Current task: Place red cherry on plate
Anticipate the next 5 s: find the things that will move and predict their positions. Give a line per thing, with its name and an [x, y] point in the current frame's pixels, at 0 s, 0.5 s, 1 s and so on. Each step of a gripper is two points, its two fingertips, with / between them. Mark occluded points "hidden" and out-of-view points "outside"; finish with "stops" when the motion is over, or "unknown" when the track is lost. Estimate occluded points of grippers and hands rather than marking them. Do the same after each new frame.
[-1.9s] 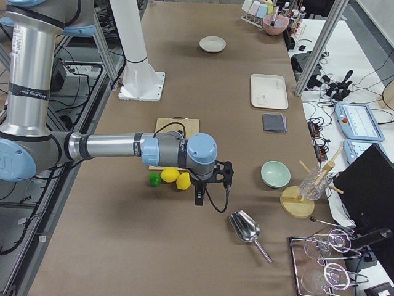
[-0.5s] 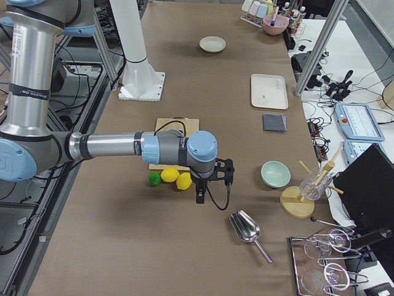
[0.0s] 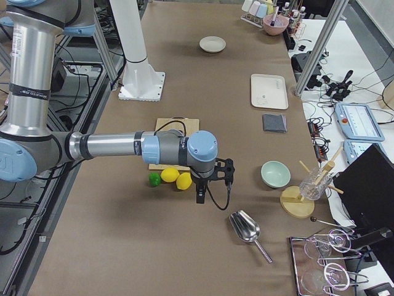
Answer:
robot's left gripper: outside/[220, 1] outside/[220, 1] outside/[220, 1] outside/[220, 1] outside/[220, 1] outside/[221, 1] outside [227, 1]/[223, 6] [226, 15]/[222, 19] [221, 32]/[219, 35] [219, 37]/[216, 40]

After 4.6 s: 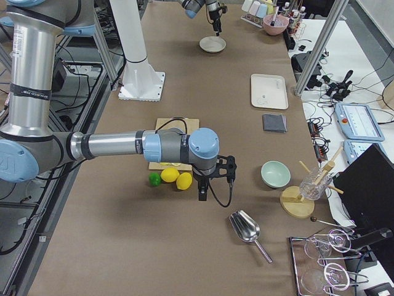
round cream plate: [212, 44] [211, 45] [211, 45] [211, 43] [216, 41] [220, 51] [223, 61] [217, 72] [210, 83] hidden hidden
robot's left gripper: [220, 34]/[218, 38] [218, 37]/[216, 40] [216, 40]/[215, 41] [213, 41]/[213, 41] [219, 36]/[219, 36] [229, 40]/[229, 40] [222, 57]/[222, 57] [208, 73]/[208, 74] [207, 79]/[207, 79] [209, 77]/[210, 79] [217, 66]/[218, 70]
robot's right gripper: [204, 174]/[203, 196] [204, 175]/[203, 196] [204, 175]/[203, 197] [204, 174]/[204, 196] [204, 174]/[204, 195] [205, 172]/[205, 194] [214, 159]/[216, 180] [221, 143]/[224, 163] [219, 124]/[222, 142] [214, 112]/[216, 129] [211, 108]/[213, 124]

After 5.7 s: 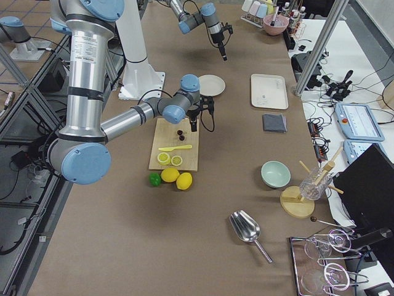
pair of dark red cherries: [181, 135] [181, 135] [181, 135] [181, 135] [183, 132] [186, 127] [189, 123] [196, 107] [202, 92] [204, 85] [203, 85]
robot's left gripper: [224, 57]/[225, 62] [225, 56]/[226, 61] [225, 56]/[227, 61] [226, 56]/[227, 60] [226, 55]/[228, 60] [227, 55]/[228, 60] [229, 53]/[231, 58] [236, 46]/[237, 52] [237, 45]/[237, 51] [238, 44]/[238, 51] [239, 40]/[239, 47]
robot's right gripper: [192, 117]/[194, 131] [183, 122]/[186, 134] [181, 125]/[183, 134] [180, 127]/[182, 136] [180, 129]/[182, 137] [182, 129]/[183, 132] [190, 117]/[191, 121] [203, 95]/[203, 99] [207, 82]/[207, 85] stops

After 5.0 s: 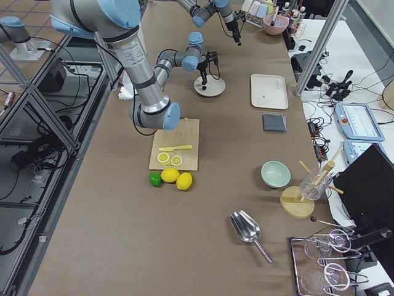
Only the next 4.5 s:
robot's left gripper: [239, 40]/[240, 47] [239, 32]/[239, 39] [234, 14]/[232, 21] outside outside stops
robot's right gripper: [205, 80]/[206, 83] [206, 69]/[207, 80] [211, 83]/[212, 94] [218, 123]/[221, 136] [210, 169]/[212, 188] [195, 187]/[194, 209] [195, 189]/[194, 211] [198, 187]/[196, 210] stops

